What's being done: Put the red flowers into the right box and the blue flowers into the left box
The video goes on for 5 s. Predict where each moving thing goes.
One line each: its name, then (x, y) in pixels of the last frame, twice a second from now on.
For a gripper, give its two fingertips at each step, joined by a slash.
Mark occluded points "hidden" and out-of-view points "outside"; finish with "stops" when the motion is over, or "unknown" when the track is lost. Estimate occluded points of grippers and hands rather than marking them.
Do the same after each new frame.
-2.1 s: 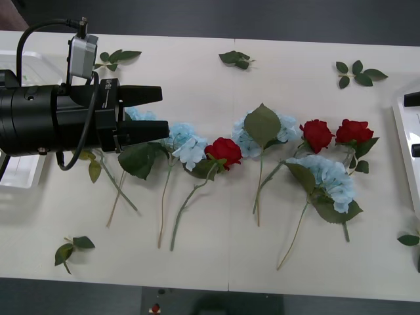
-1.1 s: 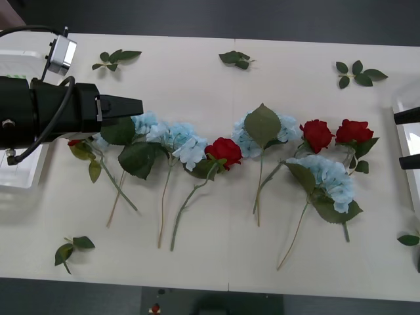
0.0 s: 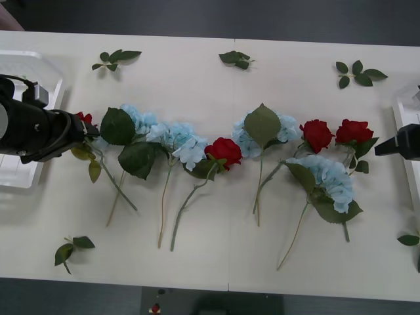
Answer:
red rose: (96, 154) (96, 154) (96, 154) (96, 154) (96, 154) (96, 154) (83, 165) (84, 159) (105, 99) (146, 43) (241, 38)
red rose: (352, 167) (352, 167) (352, 167) (352, 167) (352, 167) (352, 167) (352, 164) (383, 136) hidden hidden hidden
robot's left gripper: (95, 134)/(62, 151) (96, 143)/(64, 159) (100, 147)/(67, 160) (101, 147)/(69, 159) (104, 145)/(74, 155) (101, 147)/(77, 155) (90, 160)/(88, 160) (91, 150)/(91, 150) (107, 85)/(107, 85) (152, 28)/(152, 28) (246, 13)/(245, 13)
robot's right gripper: (379, 151)/(415, 155) (343, 153)/(379, 157) (337, 152)/(372, 156) (332, 161)/(367, 165) (328, 162)/(361, 166) (334, 165)/(353, 167) (344, 166)/(344, 166) (379, 136)/(380, 136) outside outside outside

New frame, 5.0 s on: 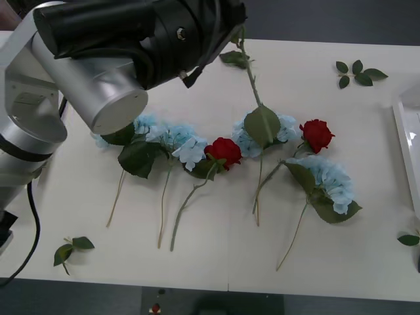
red rose: (241, 38) (304, 42) (330, 51) (330, 48) (330, 45) (330, 43) (330, 43) (329, 44) (328, 44) (334, 43) (373, 37)
robot's left gripper: (246, 13)/(245, 13) (310, 17)/(309, 18) (339, 20)/(339, 20) (340, 12)/(339, 12) (336, 11)/(336, 12) (336, 11)/(336, 12) (336, 11)/(336, 12) (336, 11)/(336, 12) (336, 10)/(333, 14) outside/(313, 32) outside/(292, 29)
robot's right gripper: outside outside outside outside outside/(415, 94) (393, 65)/(367, 78) (353, 77)/(330, 91) (331, 78)/(320, 87) (327, 81)/(326, 82) (327, 81)/(327, 81) (382, 69)/(381, 70)

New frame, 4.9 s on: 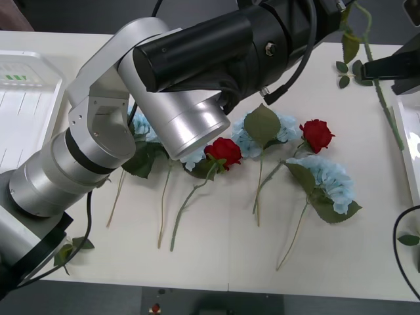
red rose: (362, 38) (415, 31) hidden hidden hidden hidden hidden hidden hidden hidden hidden
blue hydrangea: (127, 148) (127, 148) (127, 148) (127, 148) (127, 148) (127, 148) (128, 148) (129, 147) (128, 147) (114, 133) (96, 110)
robot's left gripper: outside/(303, 33) outside/(208, 26) (139, 89)/(115, 96) (102, 140)/(72, 136) (105, 162)/(74, 153) (111, 164)/(79, 153) (142, 155)/(110, 148) (140, 155)/(109, 150) (130, 158)/(122, 157) (125, 152)/(125, 152) (37, 95)/(37, 95)
robot's right gripper: (367, 69)/(366, 69) outside outside outside outside outside outside (398, 151)/outside (347, 177)/(388, 193) (313, 192)/(353, 208) (300, 207)/(338, 218)

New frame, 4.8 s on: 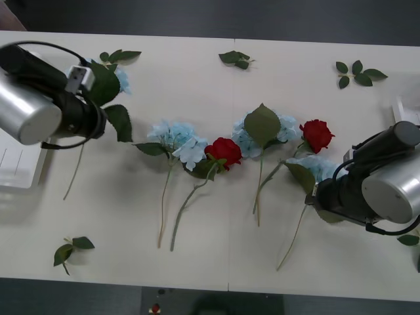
blue hydrangea: (96, 110) hidden hidden hidden hidden (1, 126) (1, 126) (1, 126) (1, 126) hidden hidden
blue hydrangea: (321, 199) (321, 199) (321, 199) (320, 196) (319, 193) (324, 181) (345, 135) (332, 84) (316, 41) (279, 15) (237, 19)
robot's left gripper: (90, 121)/(90, 121) outside outside outside (25, 80)/outside (110, 108)/(77, 111) (149, 126)/(116, 124) (161, 121)/(133, 126) (178, 106)/(160, 122) (202, 100)/(188, 121) (244, 88)/(224, 106)
robot's right gripper: (309, 202)/(349, 215) (297, 210)/(334, 223) (290, 215)/(327, 228) (286, 215)/(321, 227) (301, 220)/(311, 223) (310, 206)/(311, 206) (342, 167)/(342, 167) (314, 120)/(314, 120) (302, 70)/(302, 70) (260, 37)/(260, 37) (214, 46)/(214, 46)

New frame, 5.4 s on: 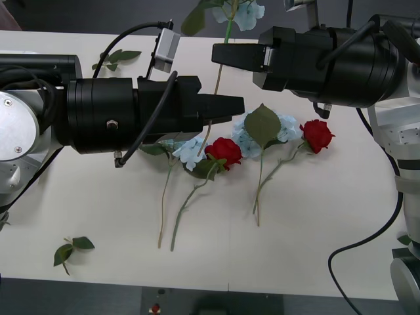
blue hydrangea: (230, 24) (192, 18) (155, 12) (118, 7) hidden hidden hidden hidden hidden hidden hidden
robot's left gripper: (240, 106)/(231, 113) (231, 113)/(230, 113) (228, 111)/(228, 112) (110, 81)/(109, 81) outside outside outside outside outside (25, 126)/outside (104, 141)/(72, 142)
robot's right gripper: (211, 49)/(211, 49) (212, 49)/(212, 49) (211, 47)/(212, 50) (211, 47)/(213, 49) (234, 35)/(236, 39) (250, 74)/(266, 92) (273, 108)/(300, 137) (285, 136)/(316, 163) (288, 151)/(318, 174) (272, 157)/(301, 176) (270, 158)/(299, 178)

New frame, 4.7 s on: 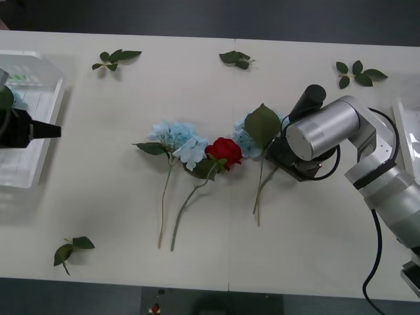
red rose: (299, 156) (299, 156) (299, 157) (308, 151) (327, 141) (378, 119) hidden hidden hidden hidden hidden
blue hydrangea: (175, 164) (175, 164) (175, 164) (175, 164) (175, 164) (173, 164) (168, 159) (89, 118) (25, 112) (9, 114) (18, 117)
blue hydrangea: (264, 146) (264, 146) (264, 146) (266, 141) (267, 138) (271, 144) (273, 148) stops
robot's left gripper: (58, 132)/(27, 135) (127, 145)/(95, 147) (160, 159)/(125, 158) (181, 166)/(148, 164) (185, 173)/(152, 168) (175, 172)/(161, 169) (161, 165)/(161, 165) (75, 124)/(75, 123) (11, 120)/(10, 120) outside (1, 123)/outside
robot's right gripper: (268, 157)/(297, 177) (272, 159)/(300, 178) (278, 164)/(292, 173) (288, 168)/(289, 168) (312, 148)/(312, 148) (350, 124)/(351, 125) outside outside outside outside outside

